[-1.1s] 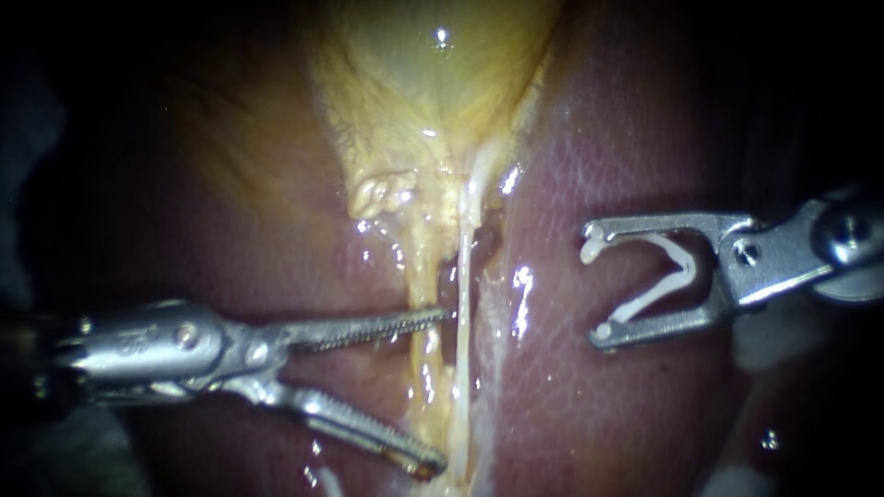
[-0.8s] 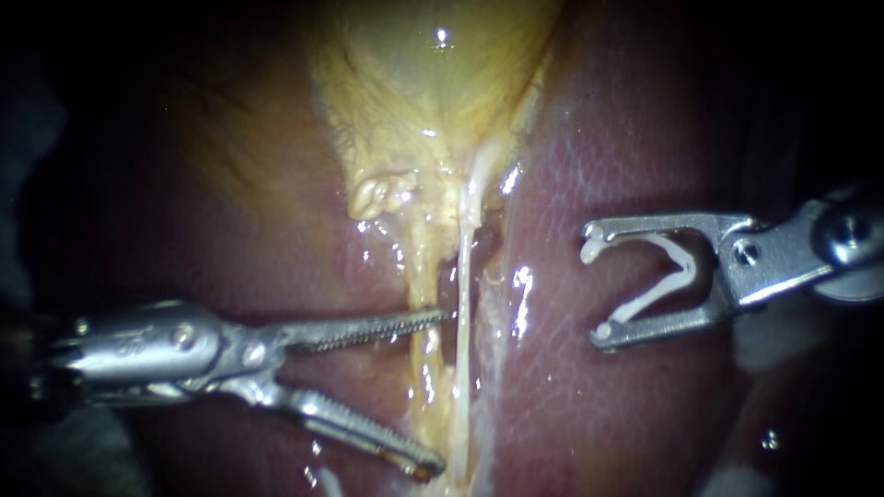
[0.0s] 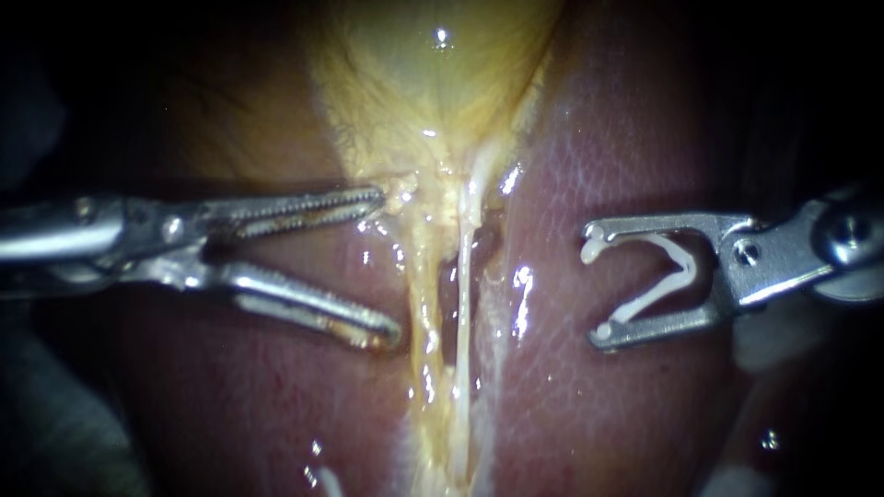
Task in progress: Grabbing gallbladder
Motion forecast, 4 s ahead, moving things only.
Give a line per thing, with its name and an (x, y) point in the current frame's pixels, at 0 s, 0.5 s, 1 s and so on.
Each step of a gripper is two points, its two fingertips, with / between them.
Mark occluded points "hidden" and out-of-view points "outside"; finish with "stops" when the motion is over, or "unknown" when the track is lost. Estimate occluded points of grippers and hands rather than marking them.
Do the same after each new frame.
left gripper: (383, 196)/(398, 335) (395, 149)/(410, 255) (392, 141)/(405, 232) (384, 128)/(397, 215) (385, 128)/(398, 208) (391, 142)/(400, 200) (392, 160)/(398, 184) (387, 145)/(391, 170) (360, 127)/(362, 145)

